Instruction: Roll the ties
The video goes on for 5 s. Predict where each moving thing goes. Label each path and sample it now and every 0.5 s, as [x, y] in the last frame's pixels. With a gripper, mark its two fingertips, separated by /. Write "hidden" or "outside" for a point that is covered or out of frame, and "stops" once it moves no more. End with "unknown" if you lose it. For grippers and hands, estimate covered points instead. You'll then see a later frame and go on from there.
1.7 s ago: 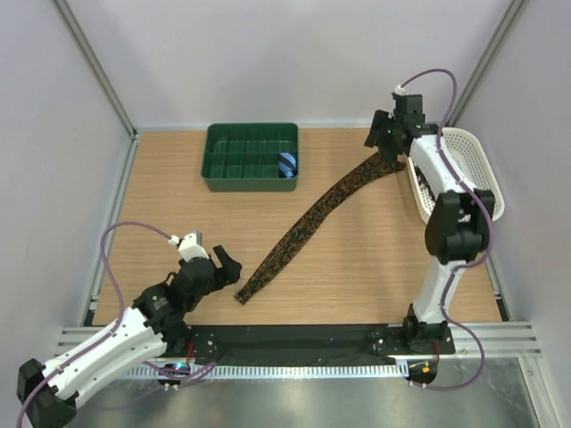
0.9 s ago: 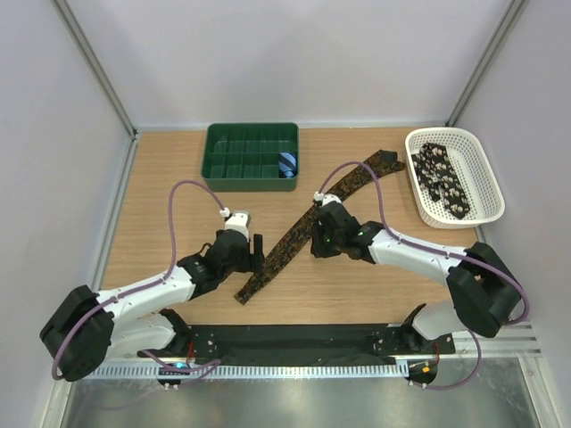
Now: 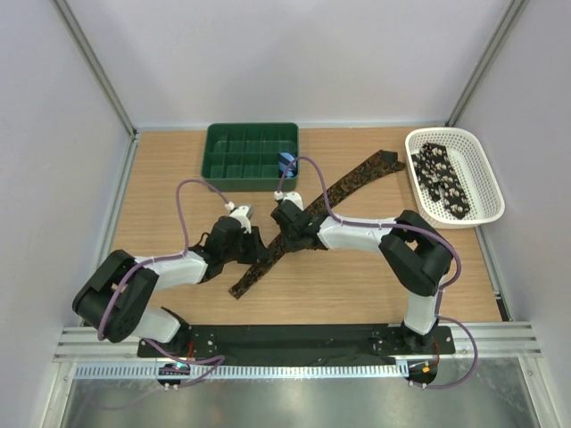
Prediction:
robot's left gripper: [261, 252]/[268, 253] [264, 254]/[271, 255] [264, 255]/[270, 256] [258, 255]/[265, 256] [244, 248]/[254, 247] [192, 232]/[217, 220] [182, 241]/[209, 229] [181, 241]/[208, 230] [180, 241]/[207, 229] [180, 240]/[206, 229] [200, 245]/[225, 237]
robot's right gripper: [288, 246]/[294, 244] [288, 245]/[293, 243] [283, 242]/[288, 240] [287, 254]/[293, 252] [275, 282]/[280, 279] [239, 304]/[248, 292] [233, 303]/[241, 294] [237, 301]/[248, 289] [235, 302]/[247, 288] [240, 294]/[242, 291] [248, 289]/[250, 288]

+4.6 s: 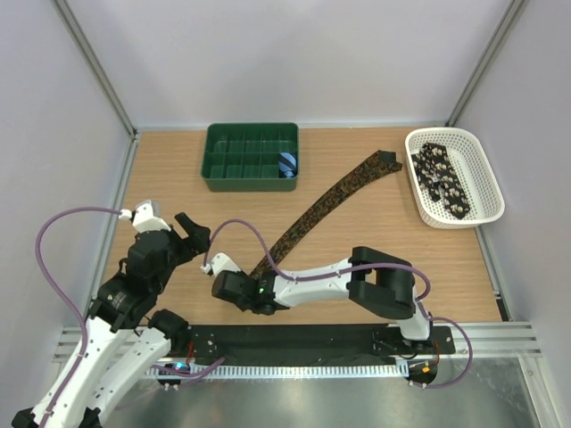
dark gold-patterned tie: [320, 209] [328, 205] [333, 202] [335, 202] [335, 202] [335, 201] [336, 200] [338, 197] stops
robot's left gripper: [183, 239]/[209, 228] [210, 253]/[233, 246] [233, 260]/[254, 262] [242, 262]/[263, 271] [251, 261]/[271, 273] [256, 266]/[272, 275] [260, 269]/[275, 278] [268, 269]/[277, 276] stops
robot's right gripper: [240, 294]/[242, 291] [249, 288]/[251, 287] [255, 271]/[256, 272] [264, 274]/[266, 274] [268, 276]/[270, 276] [269, 275]/[270, 274] [270, 273]/[272, 273] [272, 270]/[277, 270] [278, 265]/[286, 264] [277, 261]/[278, 261] [277, 268]/[277, 269]

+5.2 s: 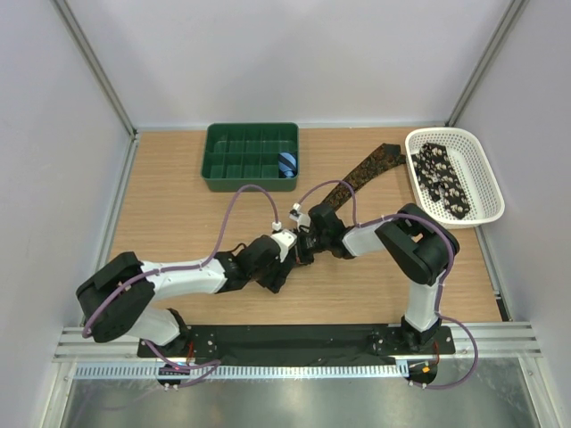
robot's left gripper: [268, 268]/[284, 281] [272, 264]/[286, 276] [275, 261]/[286, 271] [279, 260]/[289, 268] [283, 260]/[292, 267] [285, 262]/[294, 270] [287, 263]/[296, 270] [285, 270]/[294, 277] [284, 275]/[293, 282] [281, 272]/[295, 282] [276, 228]/[294, 236]
robot's right gripper: [278, 269]/[278, 269] [279, 269]/[279, 269] [280, 264]/[281, 264] [306, 244]/[308, 245] [316, 276]/[318, 275] [284, 299]/[286, 295] [276, 297]/[277, 290] [283, 286]/[285, 275] [284, 283]/[284, 276] [285, 282]/[285, 280] [281, 289]/[282, 286]

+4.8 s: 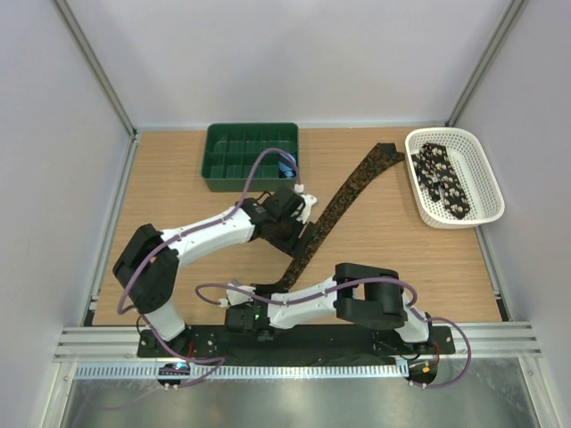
robot's left gripper: [286, 246]/[302, 256] [245, 217]/[269, 223] [212, 232]/[243, 233] [209, 239]/[237, 238] [248, 254]/[273, 269] [265, 260]/[287, 281] [280, 262]/[302, 284] [284, 269]/[298, 284] [290, 272]/[298, 281] [291, 271]/[297, 278] [295, 261]/[301, 267]
robot's right gripper: [283, 285]/[283, 283] [279, 292]/[280, 290] [282, 291]/[284, 289] [283, 285]/[284, 284] [287, 282]/[288, 282] [290, 279]/[291, 279] [288, 279]/[289, 278] [287, 279]/[289, 278] [288, 275]/[293, 274] [301, 247]/[309, 246] [323, 251]/[329, 248]

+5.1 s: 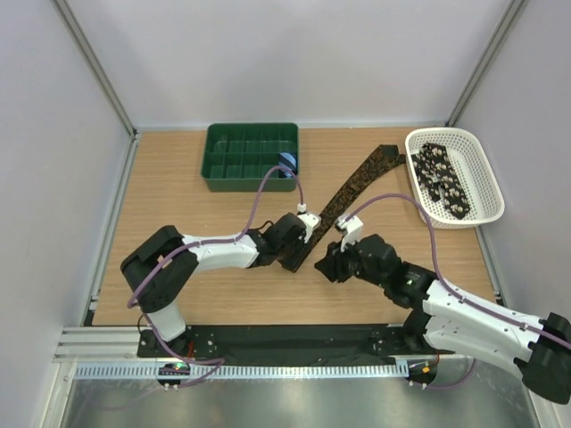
dark gold-patterned tie: [347, 195] [347, 194] [346, 195] [342, 201] [338, 207] [338, 208] [336, 210] [332, 215] stops
robot's left gripper: [293, 256]/[300, 261] [293, 253]/[299, 258] [293, 255]/[299, 260] [290, 265]/[296, 269] [287, 271]/[293, 275] [285, 269]/[294, 276] [288, 248]/[304, 258] [244, 210]/[269, 213] [219, 232]/[246, 231] [241, 252]/[265, 261] [261, 264]/[281, 280]
robot's right gripper: [316, 264]/[322, 260] [286, 301]/[290, 293] [280, 292]/[281, 283] [283, 283]/[284, 271] [282, 281]/[283, 270] [283, 276]/[284, 275] [283, 280]/[283, 279] [279, 285]/[280, 283] [282, 282]/[283, 280] [278, 279]/[279, 279] [280, 277]/[281, 277]

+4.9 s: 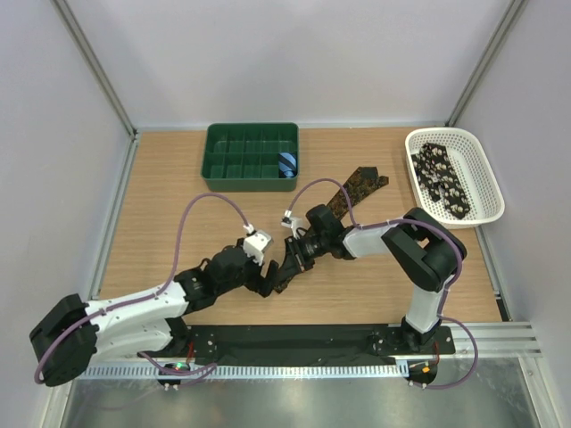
dark gold-patterned tie: [332, 215] [332, 214] [333, 213] [334, 212] [337, 209] [342, 205] [341, 200] [339, 202] [336, 205] [332, 210] [332, 210]
robot's left gripper: [259, 262]/[280, 277] [273, 263]/[291, 281] [283, 270]/[294, 281] [286, 269]/[295, 277] [290, 269]/[296, 275] [294, 255]/[301, 260] [294, 246]/[301, 251] [292, 250]/[299, 255] [289, 257]/[295, 261] [285, 263]/[291, 267] [285, 263]/[291, 268]
robot's right gripper: [280, 278]/[281, 277] [281, 276]/[281, 276] [282, 274]/[283, 274] [286, 267]/[292, 265] [308, 246]/[315, 245] [310, 266]/[317, 261] [291, 291]/[297, 282] [274, 289]/[277, 274] [281, 275]/[282, 260] [282, 272]/[282, 264] [282, 267]/[282, 265]

